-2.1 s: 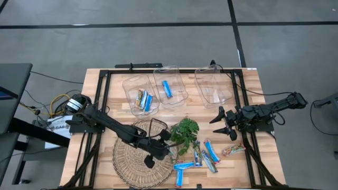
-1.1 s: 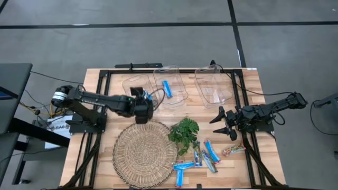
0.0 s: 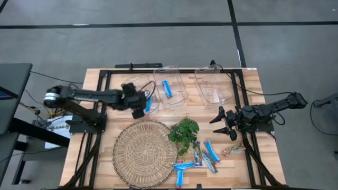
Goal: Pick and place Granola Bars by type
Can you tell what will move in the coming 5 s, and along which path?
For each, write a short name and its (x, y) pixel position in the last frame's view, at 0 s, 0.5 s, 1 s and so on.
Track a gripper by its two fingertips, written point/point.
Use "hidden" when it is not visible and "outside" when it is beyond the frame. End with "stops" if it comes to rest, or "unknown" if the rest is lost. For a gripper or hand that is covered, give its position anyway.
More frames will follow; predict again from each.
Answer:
robot's left gripper: (139, 95)/(141, 101) (142, 115)/(142, 122) (135, 111)/(135, 118) (132, 112)/(131, 119) stops

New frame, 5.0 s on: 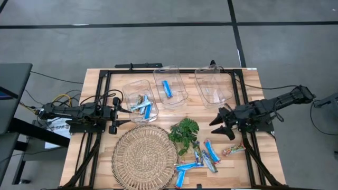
granola bar with red ends: (233, 150) (233, 150) hidden hidden hidden (217, 110) (218, 96) (217, 86) (213, 87) stops
robot's right gripper: (211, 133)/(210, 126) (225, 149)/(223, 141) (234, 154)/(232, 146) (232, 151)/(231, 143) (223, 145)/(223, 145) (212, 125)/(212, 124) (215, 89)/(216, 89) (216, 85)/(216, 85) (213, 87)/(218, 84) (207, 94)/(213, 89) (205, 133)/(207, 126)

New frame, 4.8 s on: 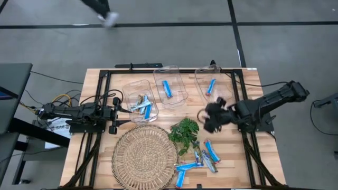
blue granola bar with red ends: (212, 151) (212, 151) (212, 151) (212, 151) (211, 143) (209, 121) (208, 100) hidden hidden hidden (205, 91)
robot's right gripper: (202, 117)/(206, 110) (210, 146)/(212, 139) (210, 148)/(214, 142) (211, 155)/(214, 148) (211, 151)/(212, 149) (206, 135)/(207, 134) (204, 101)/(205, 101) (211, 84)/(212, 84) (209, 88)/(210, 87) (204, 89)/(208, 85) (199, 114)/(201, 108)

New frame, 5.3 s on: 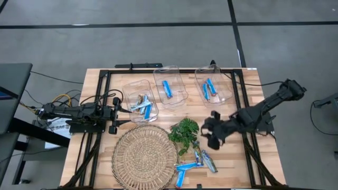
blue and brown granola bar: (209, 161) (209, 161) hidden hidden hidden (191, 141) (182, 115) (175, 91) (172, 89) stops
robot's right gripper: (201, 135)/(202, 129) (209, 157)/(210, 151) (209, 163)/(210, 158) (209, 163)/(210, 160) (207, 162)/(208, 161) (198, 150)/(198, 149) (178, 114)/(179, 114) (175, 87)/(176, 86) (173, 89)/(175, 86) (170, 98)/(172, 92) (180, 136)/(179, 129)

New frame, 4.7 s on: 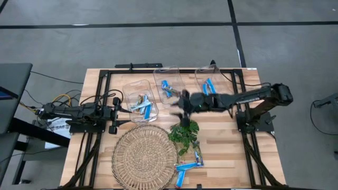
granola bar with dark blue ends: (198, 154) (198, 154) (198, 154) (198, 154) (198, 154) (198, 154) (193, 147) (183, 134) (174, 121) (169, 111) (168, 104)
robot's right gripper: (170, 114)/(170, 106) (186, 147)/(185, 141) (196, 156)/(198, 151) (199, 157)/(202, 153) (198, 156)/(202, 152) (197, 158)/(201, 153) (198, 159)/(198, 159) (191, 159)/(191, 158) (174, 136)/(174, 135) (172, 92)/(172, 92) (172, 86)/(172, 86)

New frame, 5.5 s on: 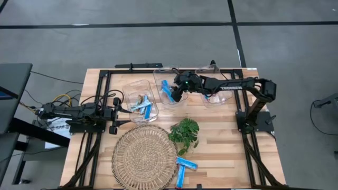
bright blue granola bar: (186, 163) (186, 163) (186, 163) (186, 163) (186, 163) (186, 163) (186, 163) (186, 164) (182, 166) (173, 167) (171, 153)
robot's right gripper: (171, 87)/(174, 83) (170, 111)/(172, 104) (181, 152)/(181, 146) (186, 170)/(188, 164) (191, 168)/(193, 163) (191, 166)/(192, 159) (190, 166)/(191, 160) (189, 169)/(189, 165) (184, 172)/(184, 171) (175, 174)/(175, 173) (170, 145)/(170, 144)

